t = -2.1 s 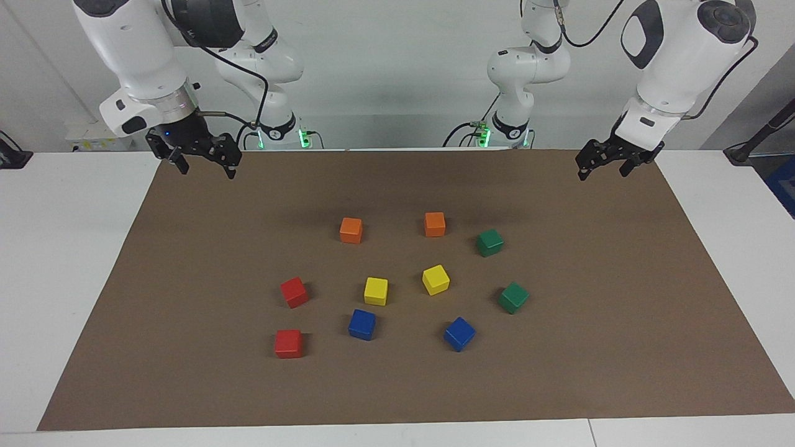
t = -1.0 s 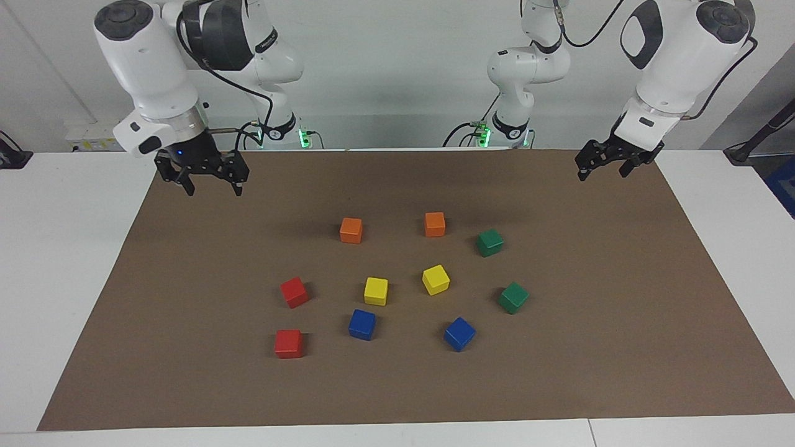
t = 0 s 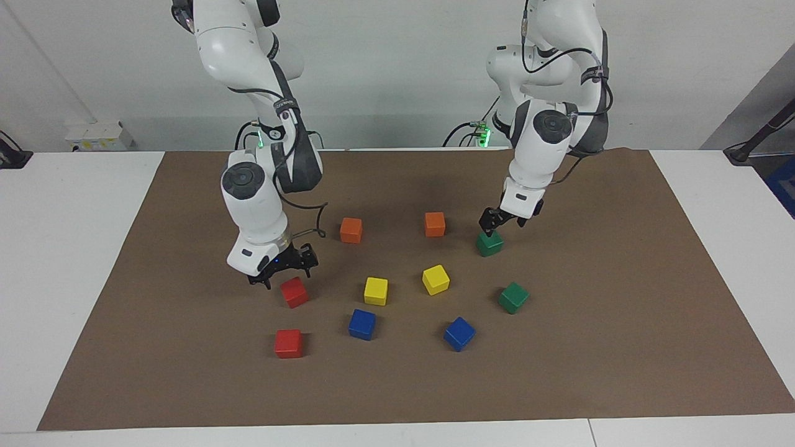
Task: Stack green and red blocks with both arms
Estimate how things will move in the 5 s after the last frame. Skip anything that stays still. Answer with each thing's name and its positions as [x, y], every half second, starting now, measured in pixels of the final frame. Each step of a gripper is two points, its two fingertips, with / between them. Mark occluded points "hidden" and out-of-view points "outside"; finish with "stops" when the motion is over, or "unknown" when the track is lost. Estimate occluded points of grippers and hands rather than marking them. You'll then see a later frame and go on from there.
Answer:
red block: [294, 292] [294, 292] [294, 292] [294, 292] [277, 294] [237, 296] [201, 292] stops
green block: [489, 242] [489, 242] [489, 242] [502, 241] [552, 246] [598, 258] [589, 263] stops
robot's left gripper: [492, 234]/[522, 225] [482, 240]/[510, 230] [477, 252]/[503, 242] [479, 247]/[494, 241] [559, 251]/[577, 246] [580, 266]/[598, 263] [575, 269]/[594, 268] [588, 270]/[620, 265] [536, 297]/[561, 277] [517, 318]/[538, 295] [501, 311]/[521, 290]
robot's right gripper: [269, 286]/[306, 275] [278, 295]/[313, 282] [277, 297]/[308, 285] [281, 299]/[306, 289] [282, 299]/[302, 291] [205, 296]/[227, 293] [191, 293]/[211, 293] [188, 290]/[223, 291] [219, 285]/[260, 291] [258, 329]/[296, 337] [268, 349]/[306, 357]

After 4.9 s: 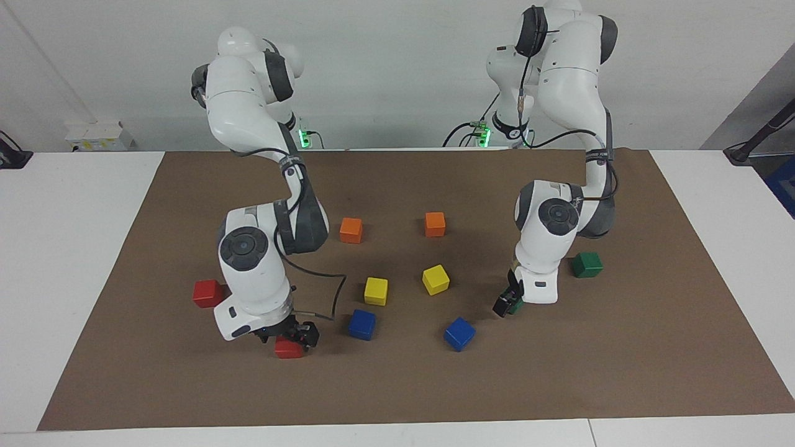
red block: [288, 344] [287, 345] [273, 335] [211, 296] [202, 284] stops
green block: [513, 297] [517, 294] [612, 249] [606, 253] [602, 255] stops
robot's left gripper: [501, 313]/[521, 291] [515, 295]/[529, 284] [602, 251]/[622, 247] [592, 256]/[611, 254] [589, 259]/[608, 257] [586, 260]/[605, 259] [582, 260]/[608, 259] [583, 255]/[618, 254] [597, 210]/[634, 206] [595, 189]/[633, 185] [590, 190]/[628, 185]
robot's right gripper: [268, 345]/[305, 353] [276, 354]/[306, 360] [274, 348]/[296, 352] [198, 304]/[222, 304] [191, 291]/[214, 291] [189, 293]/[211, 293] [191, 294]/[213, 294] [191, 297]/[214, 296] [183, 294]/[221, 294] [166, 236]/[210, 235] [173, 179]/[218, 177]

